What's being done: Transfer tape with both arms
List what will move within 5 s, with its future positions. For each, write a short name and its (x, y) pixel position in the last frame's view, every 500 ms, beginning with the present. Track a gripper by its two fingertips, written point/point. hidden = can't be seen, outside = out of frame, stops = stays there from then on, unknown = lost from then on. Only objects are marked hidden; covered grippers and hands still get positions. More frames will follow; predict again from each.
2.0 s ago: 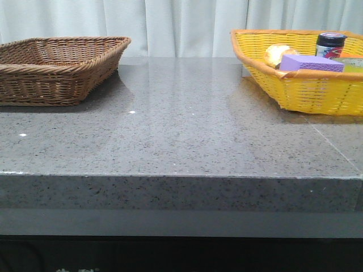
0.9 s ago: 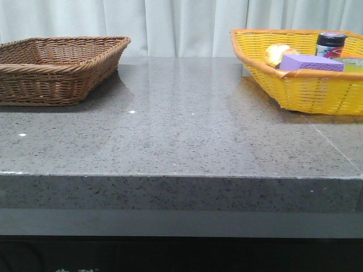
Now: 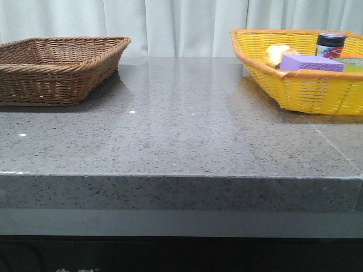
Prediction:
yellow tape roll: (358, 68) (358, 68) (358, 68) (358, 68) (358, 68) (358, 68) (356, 62) (350, 17) hidden (182, 7) (176, 76)
robot's right gripper: outside outside outside outside outside outside outside outside outside outside (186, 78)/(195, 75)

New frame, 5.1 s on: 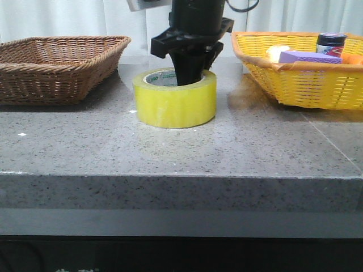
yellow tape roll: (175, 98) (175, 99) (175, 99) (175, 99) (175, 99) (175, 99) (175, 99) (175, 99) (175, 99) (172, 98) (165, 49)
robot's left gripper: outside outside outside outside outside outside outside (177, 58)/(179, 76) (181, 96)/(184, 114) (171, 107)/(173, 114) (179, 57)/(184, 63)
robot's right gripper: (188, 87)/(197, 83) (172, 51)/(192, 45) outside outside outside outside stops

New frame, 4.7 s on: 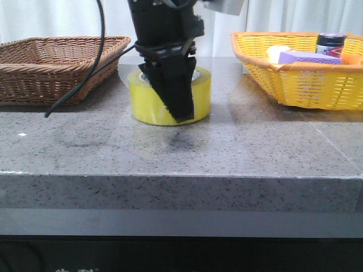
yellow tape roll: (170, 96) (161, 13) (78, 4) (35, 39) (43, 61) stops
robot's left gripper: (173, 104)/(175, 110) (173, 15)/(180, 20) outside/(103, 2) (54, 46)/(64, 48) (57, 61)/(79, 63) (47, 3)/(71, 3) outside outside stops

